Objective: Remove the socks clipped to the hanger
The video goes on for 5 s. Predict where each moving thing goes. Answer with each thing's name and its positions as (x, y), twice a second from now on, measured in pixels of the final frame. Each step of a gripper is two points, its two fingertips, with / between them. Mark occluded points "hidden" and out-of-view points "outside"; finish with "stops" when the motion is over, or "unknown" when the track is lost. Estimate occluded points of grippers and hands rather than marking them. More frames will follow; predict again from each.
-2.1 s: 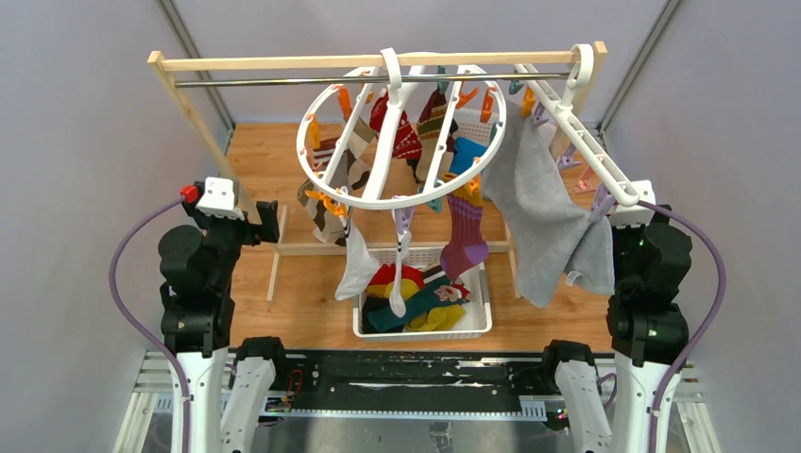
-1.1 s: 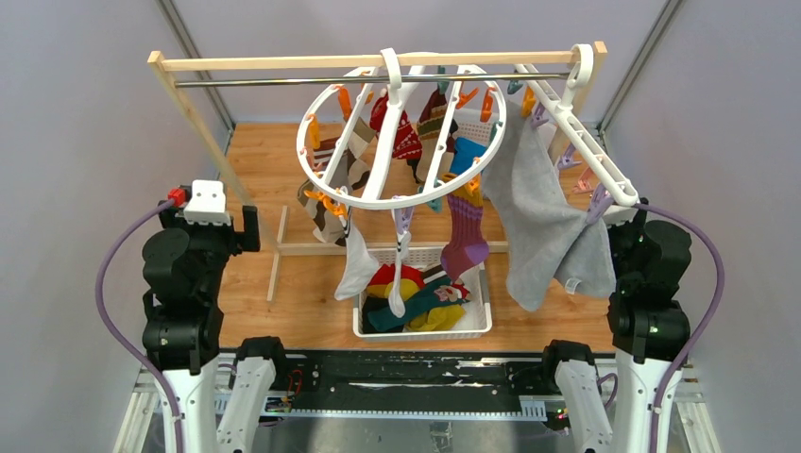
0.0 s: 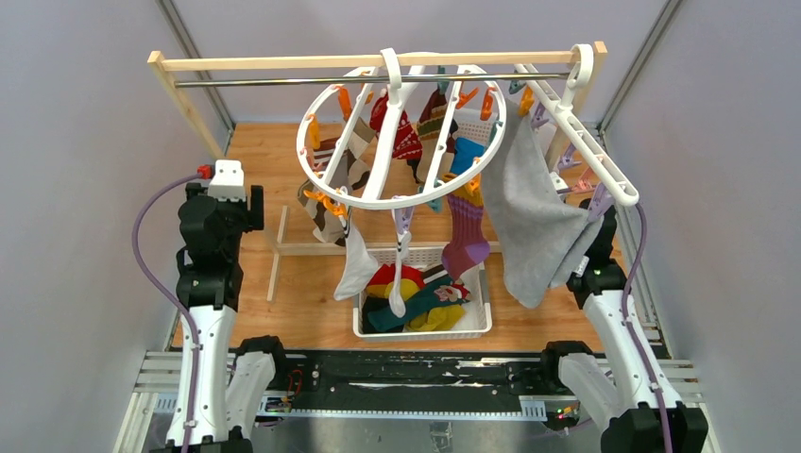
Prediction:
wooden drying rack: (377, 170) (377, 163) (379, 152) (387, 141) (396, 134) stops
round white clip hanger: (400, 131) (399, 122) (400, 110) (408, 96) (415, 86) stops
straight white clip hanger: (577, 128) (571, 118) (566, 108) (570, 94) (574, 81) stops
grey garment: (537, 209) (535, 201) (533, 191) (536, 180) (540, 172) (546, 180) (546, 190) (545, 163) (544, 165) (542, 162) (545, 171)
white sock with black stripes: (357, 260) (356, 254) (357, 243) (369, 226) (374, 216) (364, 218) stops
white sock with black stripes: (399, 270) (399, 261) (400, 247) (411, 230) (417, 220) (407, 225) (412, 222) (406, 226) stops
purple sock with mustard cuff: (466, 230) (464, 223) (463, 211) (471, 194) (476, 184) (470, 191) stops
brown argyle sock: (325, 213) (326, 206) (328, 197) (336, 183) (344, 174) stops
brown argyle sock with striped cuff: (344, 155) (344, 149) (344, 140) (352, 128) (359, 119) stops
red patterned sock: (396, 128) (394, 123) (393, 113) (400, 102) (406, 97) stops
brown and olive striped sock: (434, 131) (433, 125) (431, 116) (436, 107) (442, 100) stops
robot's left gripper: (211, 197)/(251, 197) (229, 180)/(255, 181) (245, 161)/(262, 162) (259, 152)/(276, 154) (252, 154)/(284, 159) (230, 172)/(274, 180) (247, 184)/(288, 199) (256, 181)/(295, 195) (279, 180)/(314, 203) (273, 187)/(309, 209) (288, 201)/(320, 228)
robot's right gripper: (505, 220)/(530, 204) (505, 205)/(523, 195) (513, 192)/(527, 186) (520, 177)/(533, 172) (525, 184)/(554, 172) (560, 224)/(597, 211) (583, 249)/(628, 233) (576, 246)/(629, 223) (530, 234)/(559, 209) (486, 254)/(505, 220) (459, 232)/(476, 196)

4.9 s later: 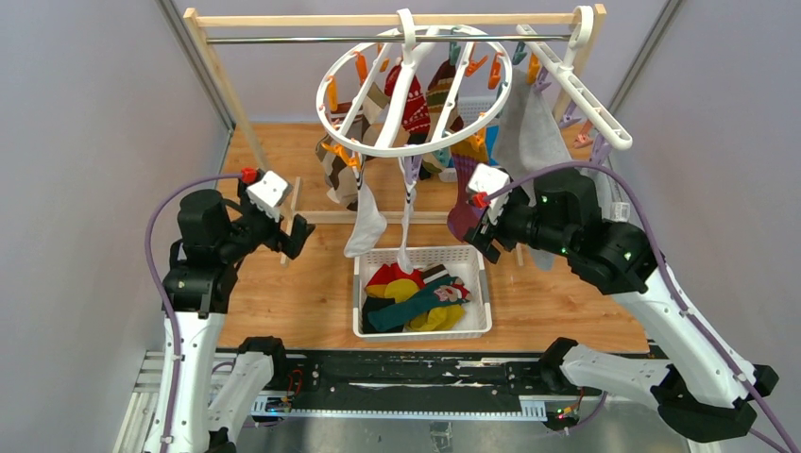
white sock with black stripes: (407, 225) (407, 225) (407, 225) (408, 225) (407, 225) (411, 225) (427, 223) (429, 222) (420, 224) stops
robot's left gripper: (282, 198)/(316, 223) (327, 210)/(349, 249) (329, 161)/(361, 188) (347, 148)/(371, 164) (367, 165)/(375, 173) (364, 173)/(368, 179) (373, 185)/(376, 191) (379, 187)/(380, 192) (379, 187)/(380, 191) (370, 177)/(376, 193) (361, 154)/(375, 171)
robot's right gripper: (462, 236)/(480, 201) (443, 217)/(460, 179) (436, 225)/(450, 189) (434, 228)/(444, 193) (419, 269)/(419, 233) (377, 277)/(378, 240) (375, 245)/(385, 211) (366, 249)/(371, 219) (361, 237)/(366, 220) (362, 233)/(362, 232) (360, 236)/(360, 235)

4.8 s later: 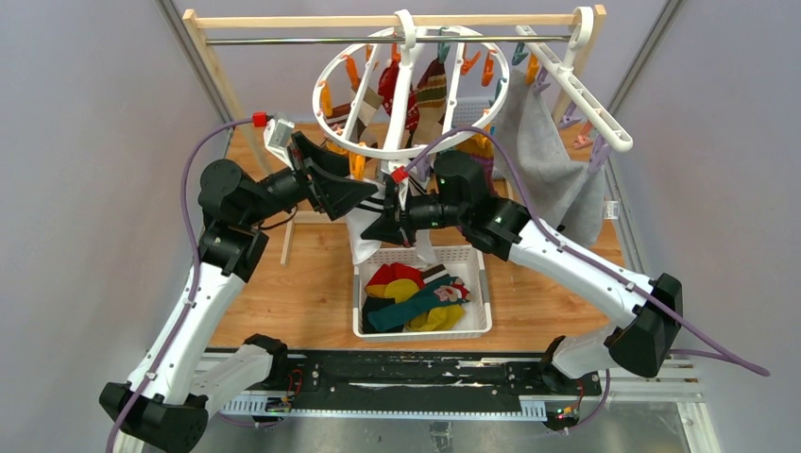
white sock with black stripes: (364, 222) (364, 222) (364, 222) (374, 234) (385, 248) (399, 285) (401, 294) stops
white sock with black stripes: (423, 222) (416, 222) (417, 222) (410, 222) (404, 222) (418, 222) (423, 222) (418, 224) (411, 223) (407, 220) (420, 223)
brown and olive striped sock: (432, 98) (433, 98) (434, 98) (444, 98) (453, 98) (439, 99) (437, 99) (438, 99) (436, 94) stops
robot's left gripper: (363, 163)/(376, 183) (360, 153)/(373, 165) (357, 150)/(370, 159) (360, 151)/(363, 153) (357, 152)/(362, 155) (346, 162)/(365, 178) (331, 187)/(355, 220) (355, 196)/(371, 235) (387, 196)/(400, 235) (397, 186)/(415, 222) (382, 183)/(400, 228)
robot's right gripper: (361, 235)/(361, 234) (360, 236)/(360, 235) (360, 236)/(361, 235) (362, 239)/(362, 238) (389, 259)/(389, 257) (419, 288)/(418, 275) (436, 279)/(435, 248) (433, 227)/(442, 191) (417, 204)/(431, 172) (412, 202)/(426, 171) (425, 194)/(439, 163)

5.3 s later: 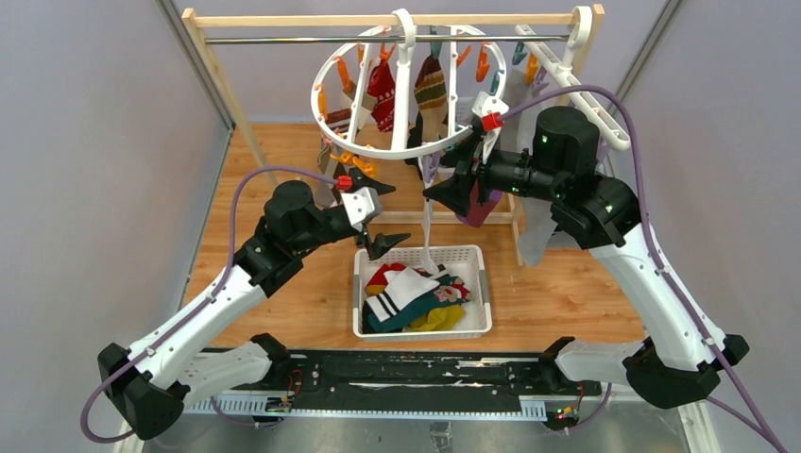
white sock with black stripes: (428, 225) (411, 215) (412, 212) (422, 214) (429, 218) (429, 220) (418, 236) (406, 255) (391, 285) (406, 281) (405, 279)
purple sock with mustard cuff: (481, 178) (463, 179) (462, 176) (471, 180) (471, 174) (473, 173) (471, 167) (470, 164) (473, 178) (464, 174) (463, 173)
red patterned sock: (386, 95) (382, 82) (378, 82) (384, 88) (378, 88) (375, 88) (369, 91) (366, 95) (380, 102) (389, 100) (386, 99)
brown and olive striped sock: (431, 95) (423, 84) (420, 84) (421, 88) (419, 88) (416, 88) (409, 90) (405, 93) (418, 96) stops
robot's left gripper: (395, 189)/(411, 232) (406, 184)/(429, 221) (403, 179)/(414, 192) (425, 206)/(426, 206) (435, 204)/(436, 204) (441, 205)/(441, 206) (437, 210)/(437, 210) (419, 239)/(419, 241) (406, 256)/(405, 268) (408, 238)/(407, 281) (415, 203)/(429, 245)
robot's right gripper: (424, 189)/(438, 160) (411, 179)/(425, 158) (415, 176)/(429, 155) (419, 170)/(437, 150) (425, 157)/(446, 139) (425, 153)/(438, 143) (431, 149)/(435, 147) (433, 175)/(455, 151) (466, 219)/(486, 184) (473, 197)/(498, 167) (462, 168)/(483, 141)

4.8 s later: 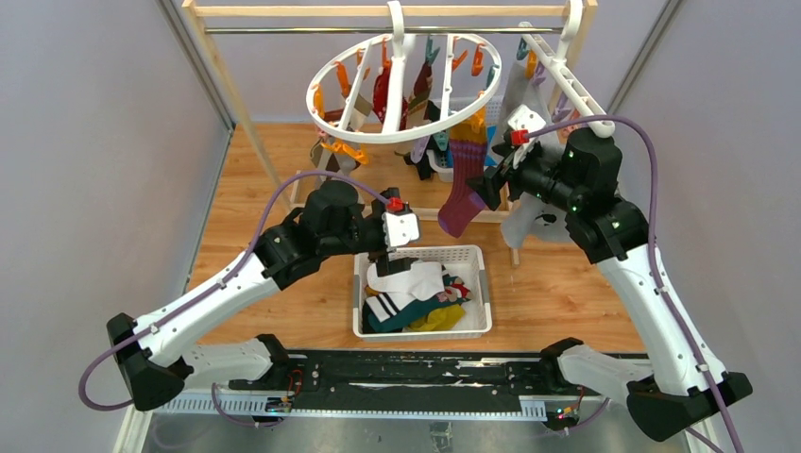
purple sock with mustard cuff: (464, 178) (461, 168) (451, 189) (446, 197) (447, 198) (448, 198) (448, 198) (443, 205) (403, 270) (397, 291) (392, 303)
brown argyle sock: (334, 165) (340, 172) (338, 174) (335, 172) (335, 171) (338, 171) (338, 171) (337, 173) (335, 169) (341, 177) (342, 180)
red patterned sock: (388, 98) (383, 101) (393, 108) (403, 108) (401, 106) (400, 102) (399, 100) (400, 103) (396, 105) (396, 113) (396, 114)
robot's left gripper: (413, 213)/(420, 258) (409, 184)/(429, 223) (424, 180)/(441, 221) (447, 205)/(450, 216) (450, 215)/(450, 216) (452, 217)/(452, 217) (452, 217)/(452, 218) (444, 223)/(444, 224) (414, 265)/(414, 266) (395, 271)/(391, 298) (387, 236)/(385, 282)
robot's right gripper: (466, 178)/(491, 148) (459, 155)/(463, 150) (452, 167)/(453, 166) (445, 174)/(446, 173) (451, 165)/(465, 145) (452, 135)/(470, 117) (454, 130)/(463, 120) (460, 121)/(464, 118) (458, 132)/(470, 120) (460, 154)/(479, 133) (486, 177)/(508, 151)

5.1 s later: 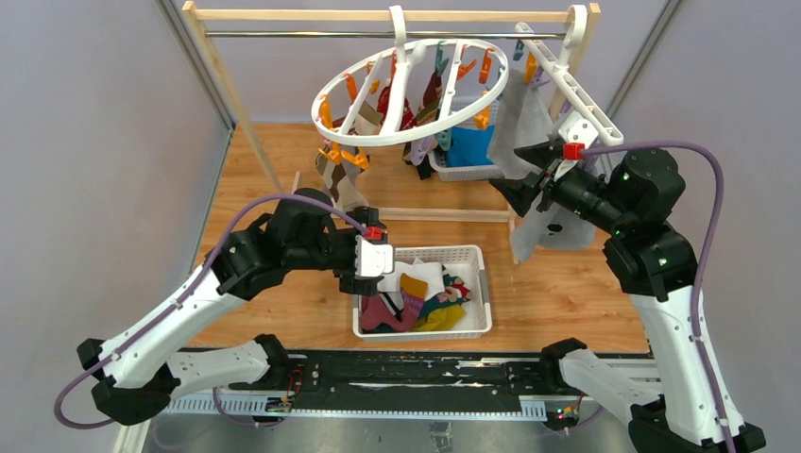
round white clip hanger: (409, 84) (409, 84) (409, 84) (416, 84) (420, 83) stops
grey garment: (542, 165) (542, 165) (542, 165) (542, 165) (542, 165) (537, 162) (527, 157) (530, 157) (542, 160) stops
brown argyle sock: (342, 180) (342, 180) (343, 180) (347, 184) (367, 205) (382, 211) (389, 209) (391, 210) (390, 208) (388, 216) (392, 216)
brown argyle sock with striped cuff: (357, 129) (357, 129) (357, 129) (361, 134) (355, 170) (353, 189) stops
red patterned sock: (396, 113) (398, 113) (398, 113) (395, 110) (381, 114) (374, 120) stops
brown and olive striped sock: (431, 105) (433, 105) (433, 105) (430, 105) (418, 106) (408, 105) (405, 103) (405, 102) stops
robot's left gripper: (386, 229)/(385, 276) (312, 178)/(340, 218) (297, 145)/(334, 172) (332, 130)/(360, 155) (360, 150)/(375, 177) (383, 166)/(391, 181) (386, 163)/(393, 172) (387, 164)/(394, 173) (391, 167)/(397, 176) (397, 169)/(400, 178) (399, 170)/(402, 178)
robot's right gripper: (491, 176)/(514, 150) (492, 169)/(514, 146) (490, 171)/(511, 149) (489, 177)/(510, 154) (482, 186)/(500, 163) (459, 211)/(468, 188) (433, 214)/(440, 190) (462, 210)/(476, 180) (445, 228)/(454, 196) (400, 233)/(406, 205) (389, 229)/(394, 207)

